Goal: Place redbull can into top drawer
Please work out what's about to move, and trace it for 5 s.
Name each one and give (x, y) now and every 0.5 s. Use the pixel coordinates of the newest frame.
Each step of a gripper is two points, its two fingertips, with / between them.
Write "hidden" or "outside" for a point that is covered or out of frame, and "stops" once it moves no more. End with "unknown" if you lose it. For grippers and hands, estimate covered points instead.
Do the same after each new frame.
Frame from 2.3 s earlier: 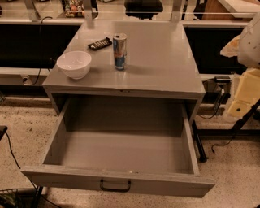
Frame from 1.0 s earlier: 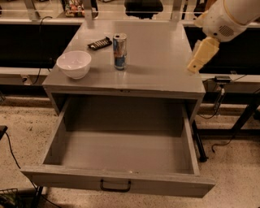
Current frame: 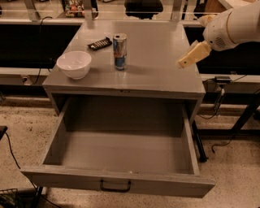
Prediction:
robot gripper: (178, 65)/(199, 20) (171, 61)/(192, 17) (155, 53)/(181, 15) (139, 46)/(169, 15) (130, 47)/(160, 20) (129, 48)/(153, 27) (126, 51)/(146, 28) (122, 54)/(138, 29) (113, 56)/(128, 34) (108, 55)/(118, 39) (108, 50)/(112, 41)

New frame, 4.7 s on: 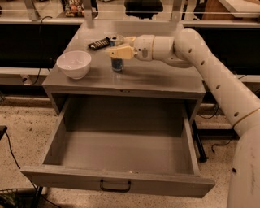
Red Bull can: (117, 54) (118, 51) (122, 40) (135, 37) (143, 48) (142, 53) (141, 58) (126, 81) (123, 96) (127, 114) (129, 120)
robot gripper: (107, 52)/(114, 41) (109, 46)/(114, 37) (114, 35)/(119, 25) (127, 33)/(132, 20) (134, 43)/(141, 30) (134, 49)/(140, 36) (134, 53)/(141, 42) (117, 77)/(125, 64) (113, 94)/(119, 80) (118, 115)/(124, 99) (119, 122)/(125, 105)

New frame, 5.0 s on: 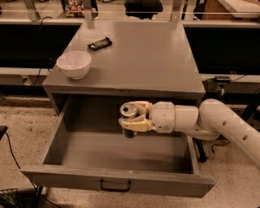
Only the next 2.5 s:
Red Bull can: (129, 120) (130, 127) (130, 133) (129, 133) (131, 135) (132, 137)
robot gripper: (119, 122)/(125, 105) (120, 130)/(125, 113) (121, 136)/(125, 119) (121, 137)/(124, 120) (122, 146)/(125, 115) (124, 155)/(127, 109)

